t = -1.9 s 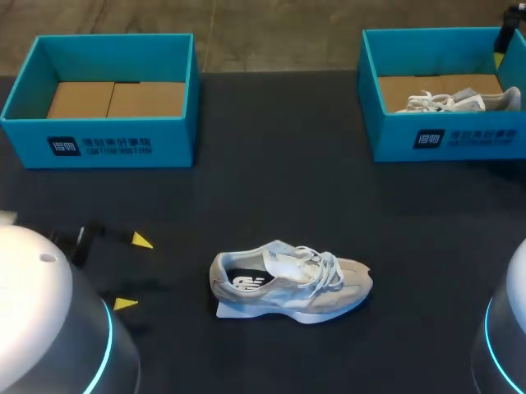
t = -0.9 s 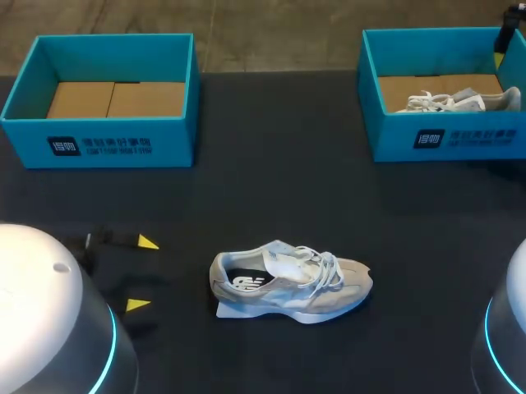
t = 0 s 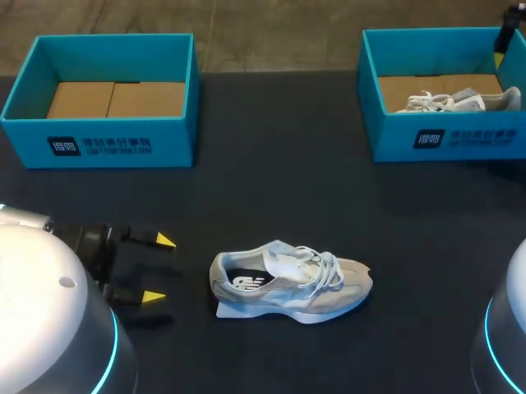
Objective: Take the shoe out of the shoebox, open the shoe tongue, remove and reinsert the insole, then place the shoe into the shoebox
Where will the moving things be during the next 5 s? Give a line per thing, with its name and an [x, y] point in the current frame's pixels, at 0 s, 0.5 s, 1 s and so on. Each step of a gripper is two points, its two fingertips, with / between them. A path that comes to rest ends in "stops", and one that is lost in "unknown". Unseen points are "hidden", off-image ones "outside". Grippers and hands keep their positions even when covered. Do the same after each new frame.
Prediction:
robot's left gripper: [173, 251]/[164, 295] [174, 250]/[167, 293] [189, 251]/[185, 291] [193, 252]/[188, 292] [207, 264]/[204, 303] [214, 266]/[213, 304] [220, 265]/[220, 303] [229, 267]/[230, 305] [238, 267]/[238, 306] [245, 270]/[244, 309] [247, 272]/[246, 307]

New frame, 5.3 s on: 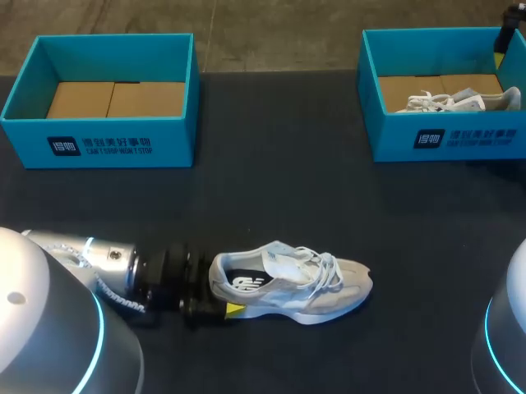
robot's left gripper: [247, 271]/[245, 307] [248, 262]/[244, 295] stops
robot's right gripper: [499, 68]/outside [499, 68]/outside [499, 68]/outside [499, 68]/outside [474, 66]/[522, 75] [438, 97]/[486, 108] [439, 101]/[487, 114] [412, 122]/[460, 135] [364, 178]/[412, 192] [324, 189]/[371, 205] [314, 201]/[361, 217]

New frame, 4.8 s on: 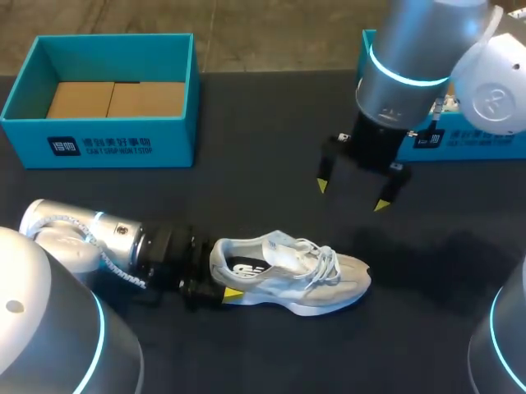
robot's right gripper: [325, 189]/[372, 205] [287, 215]/[336, 227] [273, 228]/[324, 237] [264, 228]/[314, 236] [245, 246]/[294, 250] [247, 253]/[296, 251] [254, 255]/[301, 249] [260, 258]/[306, 249] [263, 259]/[307, 248] [268, 258]/[301, 249] [278, 256]/[290, 253]

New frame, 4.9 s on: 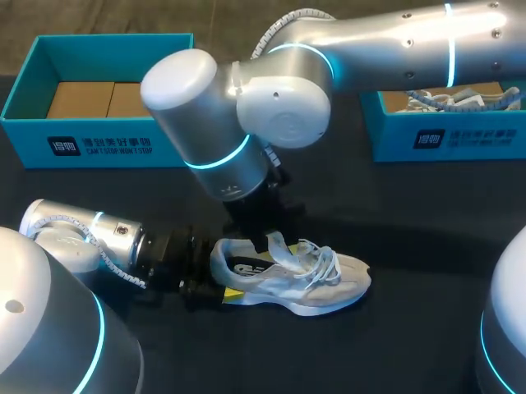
robot's right gripper: [276, 257]/[292, 253] [286, 254]/[287, 254] [304, 247]/[305, 246] [325, 246]/[326, 246] [348, 255]/[349, 256] [358, 265]/[362, 269] [346, 240]/[376, 272] [322, 216]/[359, 235] [309, 204]/[312, 204] [286, 203]/[286, 203] [279, 206]/[279, 206]

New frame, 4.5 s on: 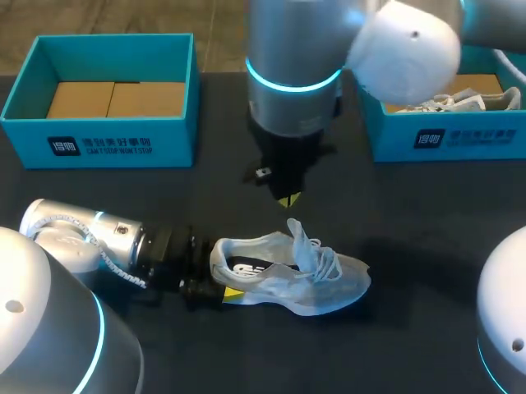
robot's right gripper: [286, 203]/[286, 203] [279, 206]/[279, 206] [263, 219]/[263, 219] [264, 230]/[264, 230] [264, 240]/[264, 240] [257, 252]/[257, 252] [259, 253]/[259, 253] [266, 262]/[266, 262] [279, 268]/[279, 268] [289, 267]/[289, 266] [290, 274]/[292, 260]

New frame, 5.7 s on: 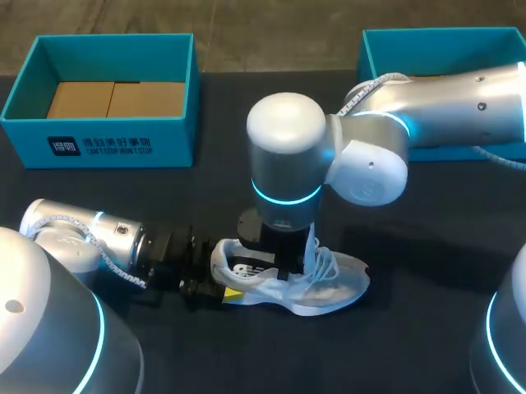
robot's right gripper: [288, 282]/[291, 264] [289, 288]/[291, 273] [288, 286]/[288, 284] [287, 287]/[287, 285] [287, 284]/[287, 282] [290, 277]/[290, 275] [292, 273]/[292, 271] [287, 274]/[287, 262] [280, 275]/[281, 259] [277, 266]/[279, 250] [274, 267]/[275, 253]

